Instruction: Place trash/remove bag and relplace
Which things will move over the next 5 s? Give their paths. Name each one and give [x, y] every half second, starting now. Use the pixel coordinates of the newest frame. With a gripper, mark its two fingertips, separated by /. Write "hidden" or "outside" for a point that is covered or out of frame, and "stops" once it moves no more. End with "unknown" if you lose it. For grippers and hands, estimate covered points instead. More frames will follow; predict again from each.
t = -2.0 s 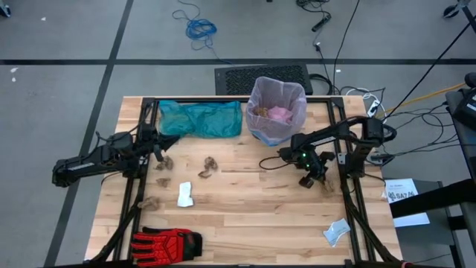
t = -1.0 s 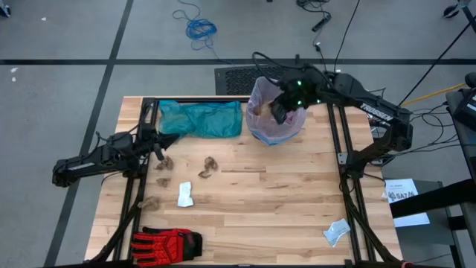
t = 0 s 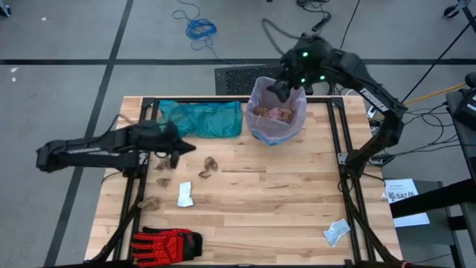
twisted brown paper scrap: [208, 167] [208, 167] [210, 167] [234, 124] [275, 89] [279, 105] [282, 117] stops
robot's left gripper: [198, 150]/[198, 150] [204, 163]/[207, 165] [207, 166]/[211, 169] [234, 124]/[234, 124] [267, 93]/[267, 93] [278, 95]/[279, 98] [253, 74]/[253, 74] [207, 72]/[207, 72] [201, 67]/[201, 67] stops
robot's right gripper: [266, 87]/[275, 78] [271, 76]/[278, 66] [271, 76]/[279, 67] [271, 76]/[278, 67] [269, 73]/[277, 63] [270, 72]/[277, 62] [281, 120]/[283, 112] [293, 177]/[293, 177] [318, 226]/[319, 224] [333, 232]/[339, 221] [343, 229]/[347, 219]

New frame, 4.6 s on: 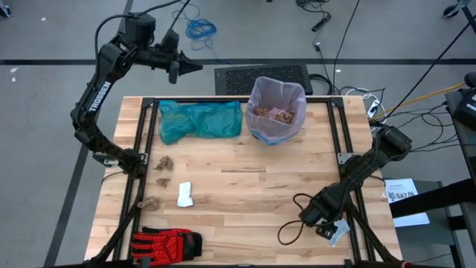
pale blue printed wrapper: [336, 232] [336, 232] [327, 245] hidden hidden hidden hidden hidden hidden hidden hidden
robot's left gripper: [201, 68]/[201, 68] [201, 71]/[201, 71] [200, 72]/[200, 72] [200, 72]/[200, 72] [191, 67]/[191, 67] [180, 66]/[180, 66] [174, 85]/[174, 85] [172, 120]/[172, 120] [169, 144]/[169, 144] [168, 159]/[169, 160] [162, 163]/[168, 166]
robot's right gripper: [336, 230]/[341, 219] [343, 231]/[347, 221] [337, 235]/[338, 235] [311, 241]/[311, 241] [267, 189]/[267, 189] [276, 111]/[276, 111] [280, 116]/[283, 115] [273, 113]/[282, 106] [268, 108]/[276, 101] [272, 104]/[279, 96] [272, 104]/[279, 96]

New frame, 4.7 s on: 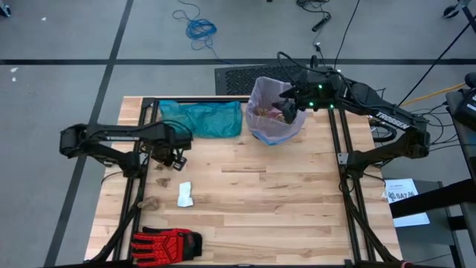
crumpled brown paper scrap: [165, 163] [162, 162] [159, 160] [157, 159] [157, 159] [158, 159] [166, 164] [168, 165] [172, 165] [177, 165] [187, 156]
robot's left gripper: [163, 162]/[167, 164] [167, 167]/[172, 169] [178, 153]/[178, 153] [157, 146]/[163, 149] [148, 153]/[156, 158] [151, 152]/[159, 158] [176, 161]/[178, 162] [182, 152]/[183, 152] [166, 163]/[170, 165] [166, 172]/[175, 176] [187, 171]/[187, 171]

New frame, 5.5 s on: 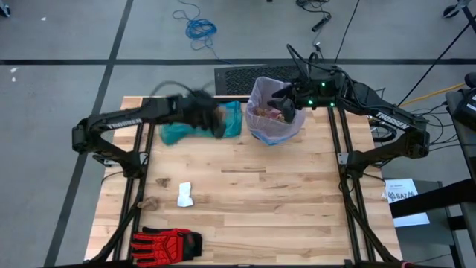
crumpled brown paper wad: hidden [286, 117] [286, 117] [286, 117] [286, 117] [286, 117] [286, 117] [286, 118] [286, 118] [283, 127] [278, 139]
twisted brown paper scrap: [282, 117] [282, 117] [282, 117] [282, 117] [282, 117] [282, 117] [282, 117] [282, 117] [282, 117] hidden [273, 141]
crumpled brown paper scrap: [219, 113] [252, 85] [263, 88] [263, 89] [263, 90] [265, 94] [267, 102] [270, 109] [271, 112] hidden [260, 135]
small bin with lilac bag: [276, 111] [276, 111] [276, 111] [276, 111] [276, 111] [276, 111] [276, 111] [276, 111] [276, 111] [272, 120] [268, 133]
robot's left gripper: [226, 125]/[226, 125] [263, 99]/[263, 99] [269, 98]/[272, 102] [268, 98]/[270, 102] [270, 99]/[271, 103] [270, 99]/[271, 103] [269, 99]/[270, 103] [257, 85]/[257, 88] [219, 83]/[219, 84] [185, 108]/[185, 108] [176, 134]/[176, 135]
robot's right gripper: [267, 102]/[271, 96] [265, 96]/[269, 90] [265, 96]/[269, 89] [269, 89]/[275, 83] [267, 85]/[274, 80] [268, 87]/[269, 87] [274, 80]/[274, 80] [279, 96]/[280, 94] [267, 104]/[271, 101] [258, 128]/[259, 128] [250, 128]/[251, 127]

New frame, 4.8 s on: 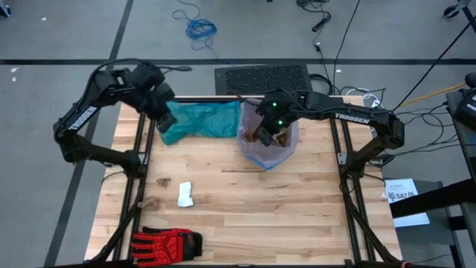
robot's left gripper: [177, 122]/[177, 122] [171, 160]/[173, 163] [179, 194]/[184, 195] [178, 212]/[184, 212] [177, 206]/[183, 205] [180, 203]/[185, 202] [188, 204]/[188, 204] [193, 208]/[197, 207] [182, 194]/[187, 197] stops
robot's right gripper: [253, 135]/[253, 135] [257, 118]/[259, 114] [266, 117]/[268, 112] [268, 121]/[269, 115] stops

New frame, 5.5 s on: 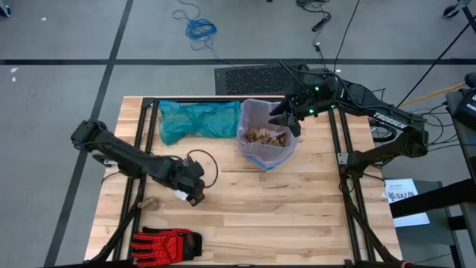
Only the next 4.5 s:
white paper wrapper: [185, 191] [186, 189] [186, 189] [186, 187] [192, 176] [214, 143] [228, 137] [241, 131] [252, 127] [252, 127]
robot's left gripper: [196, 185]/[196, 185] [190, 180]/[193, 181] [190, 180]/[199, 184] [192, 177]/[199, 181] [202, 176]/[202, 176] [227, 113]/[228, 113] [257, 111]/[257, 111] [250, 115]/[252, 119] [188, 162]/[188, 162] [166, 182]/[166, 182]
robot's right gripper: [268, 121]/[270, 115] [267, 120]/[268, 113] [267, 120]/[268, 113] [267, 119]/[268, 113] [267, 119]/[268, 113] [264, 112]/[265, 105] [263, 106]/[264, 99] stops

